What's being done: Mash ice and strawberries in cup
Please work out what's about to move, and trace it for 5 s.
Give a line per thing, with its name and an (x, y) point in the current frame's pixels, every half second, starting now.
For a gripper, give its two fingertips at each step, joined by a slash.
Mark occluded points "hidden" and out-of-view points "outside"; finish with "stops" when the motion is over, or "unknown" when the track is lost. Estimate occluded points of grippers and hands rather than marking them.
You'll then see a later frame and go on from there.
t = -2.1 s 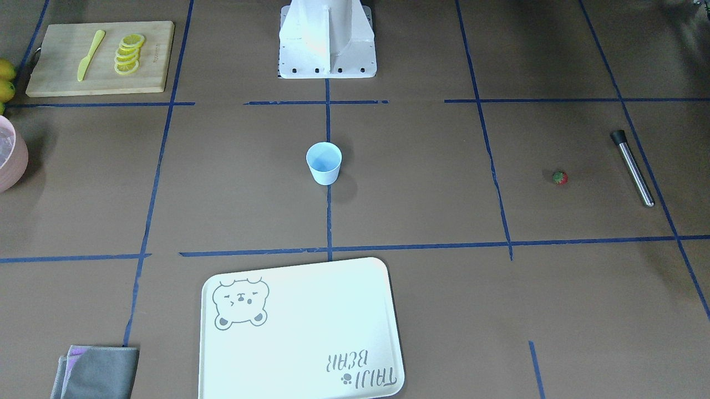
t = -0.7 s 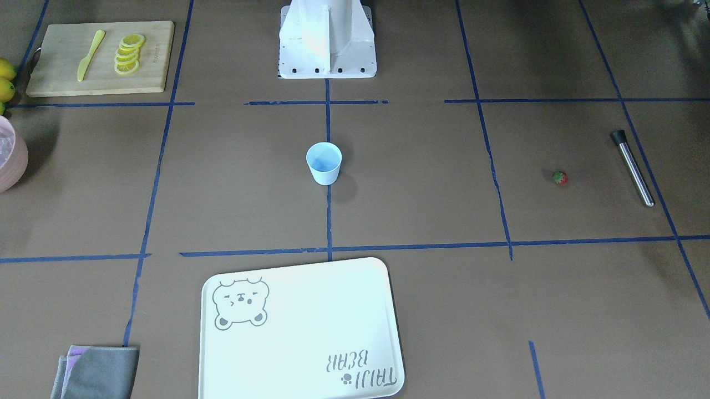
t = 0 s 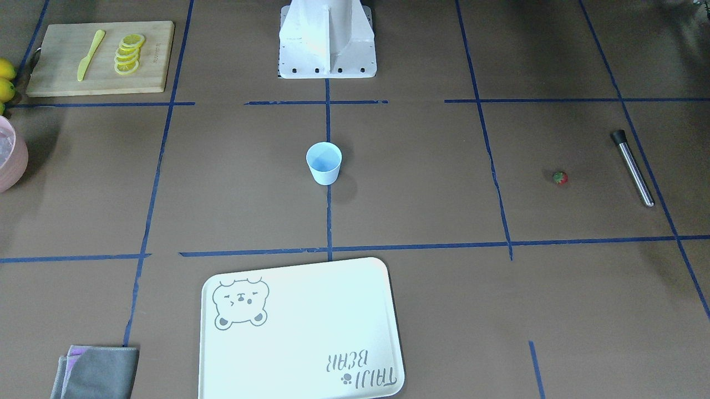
robot's right gripper: outside outside outside outside outside outside outside (5, 133)/outside (86, 132)/(78, 131) (232, 134)/(224, 133) (312, 140)/(304, 138)

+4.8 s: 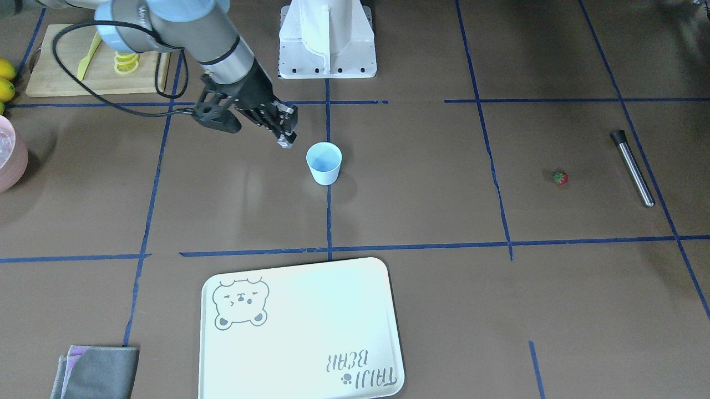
clear ice cube: (285, 142) (303, 145) (321, 149) (322, 158) (323, 167) stops
robot's right gripper: (290, 139)/(282, 138) (323, 144)/(315, 142) (328, 149)/(316, 146) (329, 149)/(303, 143) (223, 151)/(198, 144) (67, 141)/(38, 138) outside outside outside outside outside

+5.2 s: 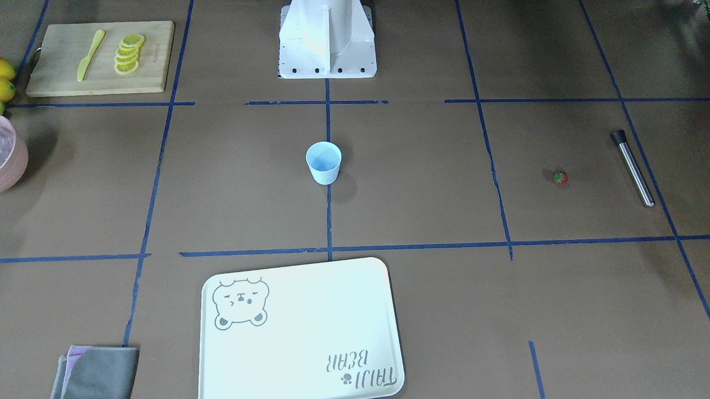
clear ice cube: hidden hidden hidden hidden hidden (52, 142) (182, 141) (282, 144) (299, 154) (315, 163) (324, 168)
robot's right gripper: outside outside outside outside outside (55, 141)/(45, 143) (200, 143)/(191, 143) (303, 144)/(294, 142) (324, 146)/(315, 144) (331, 147)/(311, 144) (278, 147)/(254, 144)

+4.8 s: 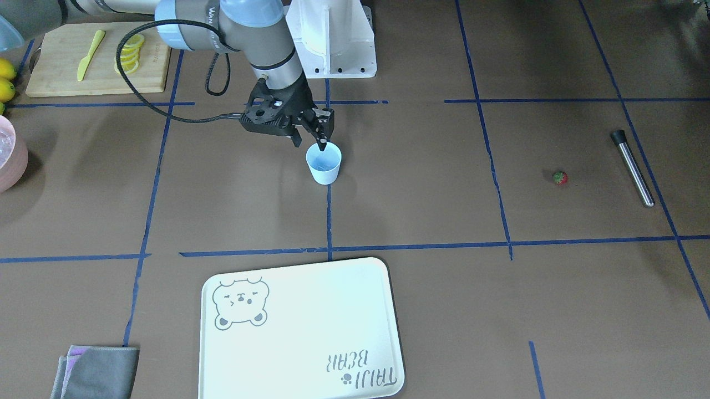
clear ice cube: hidden hidden hidden hidden hidden hidden hidden hidden hidden (34, 147) (125, 144)
robot's right gripper: (322, 147)/(299, 144) (204, 143)/(179, 141) (44, 124)/(4, 127) outside outside outside outside outside outside (16, 138)/(5, 140) (180, 142)/(171, 142)

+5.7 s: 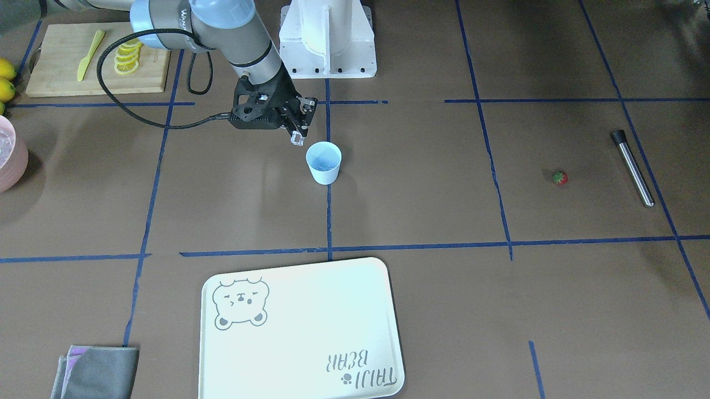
strawberry: (560, 177) (560, 177) (560, 177) (560, 177) (560, 177) (560, 177) (560, 177) (560, 177) (560, 177) (553, 180) (518, 182)
clear ice cube: (296, 139) (310, 150) (323, 162) stops
robot's left gripper: outside outside outside outside outside/(675, 142) (649, 167)/(612, 164) (594, 171)/(559, 171) (574, 176)/(539, 177) (572, 180)/(540, 181) (561, 182)/(548, 183) (529, 193)/(516, 193)
robot's right gripper: (305, 134)/(296, 134) (329, 144)/(320, 144) (333, 148)/(320, 148) (337, 143)/(304, 143) (230, 142)/(192, 139) (169, 145)/(131, 141) (161, 148)/(123, 143) stops

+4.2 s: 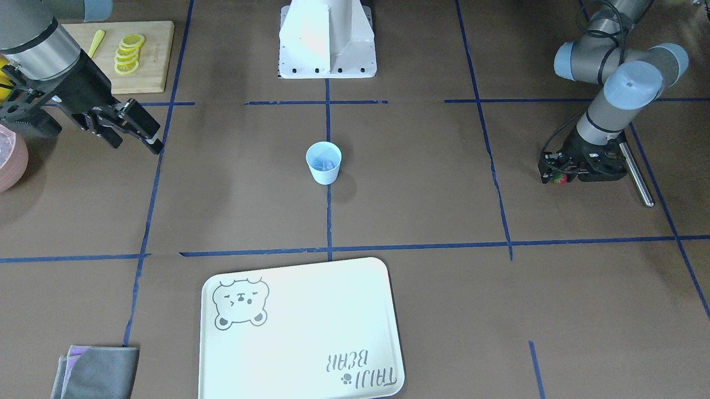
strawberry: (560, 177) (548, 181) (473, 180) (374, 166) (338, 157) (327, 154) (325, 160) (324, 166) stops
robot's left gripper: (570, 180)/(542, 181) (557, 183)/(544, 183) (486, 195)/(473, 195) (369, 168)/(356, 167) (330, 161)/(316, 159) (330, 158)/(314, 157) (342, 156)/(308, 153) (409, 167)/(374, 165) (535, 174)/(494, 170) (650, 189)/(607, 185) (686, 211)/(648, 210)
robot's right gripper: (160, 151)/(122, 146) (161, 150)/(122, 145) (147, 151)/(107, 147) (100, 155)/(56, 153) (36, 154)/outside (22, 155)/outside (20, 158)/outside outside outside stops

